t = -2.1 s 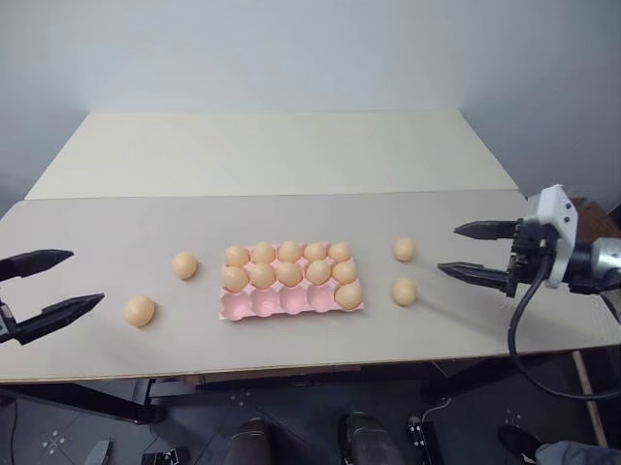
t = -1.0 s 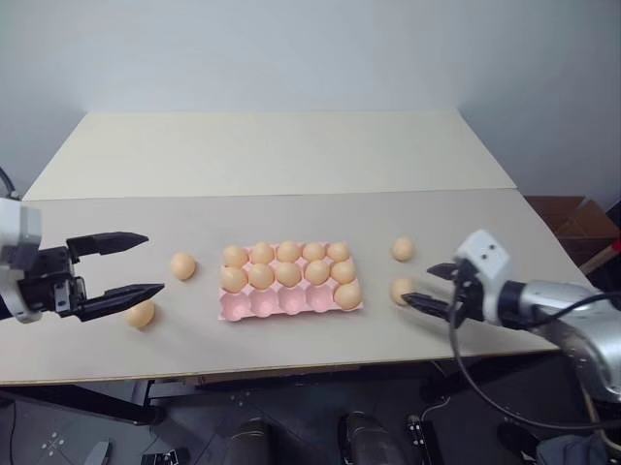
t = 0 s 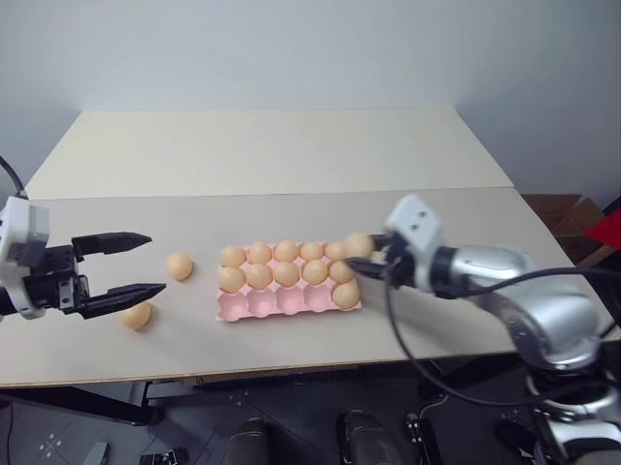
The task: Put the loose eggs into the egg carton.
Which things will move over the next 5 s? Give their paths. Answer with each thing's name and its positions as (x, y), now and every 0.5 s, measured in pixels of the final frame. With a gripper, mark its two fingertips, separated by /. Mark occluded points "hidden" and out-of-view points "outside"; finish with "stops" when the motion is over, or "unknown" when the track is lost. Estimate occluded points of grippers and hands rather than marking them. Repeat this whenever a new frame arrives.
brown egg: (358, 248) (324, 279) (320, 295) stops
brown egg: hidden hidden (404, 248) (402, 248) (401, 248) (402, 244) (383, 226) (349, 246) (318, 272) (286, 298) (289, 298)
left gripper: (152, 239)/(166, 286) (160, 239)/(173, 286) (165, 240)/(177, 288) (160, 249)/(171, 296) (158, 255)/(168, 303) (163, 253)/(173, 301) (159, 253)/(169, 301) (143, 258)/(156, 304) (125, 266)/(140, 308) (108, 273)/(125, 313) (113, 296)/(142, 318)
right gripper: (363, 238)/(343, 261) (332, 255)/(312, 286) (333, 251)/(313, 287) (393, 237)/(371, 271) (435, 228)/(412, 258) (409, 235)/(389, 253) (390, 218)/(371, 235) (398, 222)/(379, 248) (420, 231)/(402, 263) (441, 240)/(426, 278) (428, 243)/(417, 284)

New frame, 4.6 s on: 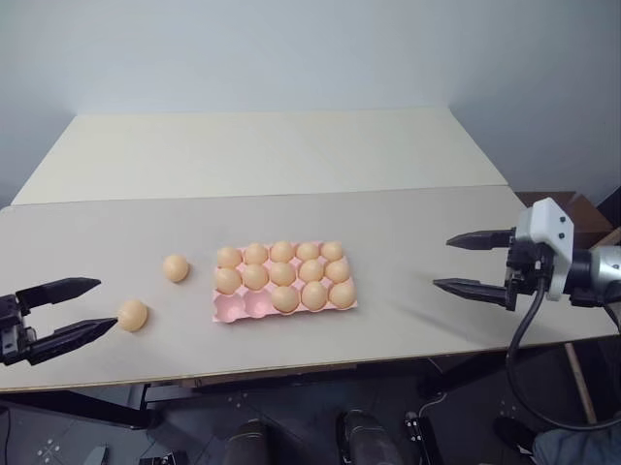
brown egg: (313, 295) (319, 295) (321, 295) stops
brown egg: (284, 298) (290, 298) (292, 297) stops
brown egg: (132, 315) (139, 311) (169, 308) (213, 305) (258, 301) (264, 298) stops
brown egg: (176, 268) (182, 266) (185, 264) (185, 264) (185, 264) (185, 264) (186, 264) (191, 263) (185, 266) (178, 269) (191, 279)
left gripper: (101, 281)/(118, 320) (116, 300)/(147, 318) (153, 304)/(185, 316) (203, 296)/(229, 314) (254, 289)/(273, 312) (239, 270)/(258, 304) (127, 264)/(157, 296) (111, 271)/(150, 288) (143, 265)/(171, 282) (175, 259)/(191, 277) (212, 264)/(218, 284)
right gripper: (445, 243)/(433, 282) (423, 242)/(413, 285) (412, 241)/(402, 286) (408, 239)/(396, 285) (405, 236)/(390, 285) (403, 240)/(388, 289) (406, 243)/(394, 288) (415, 243)/(401, 286) (418, 242)/(401, 285) stops

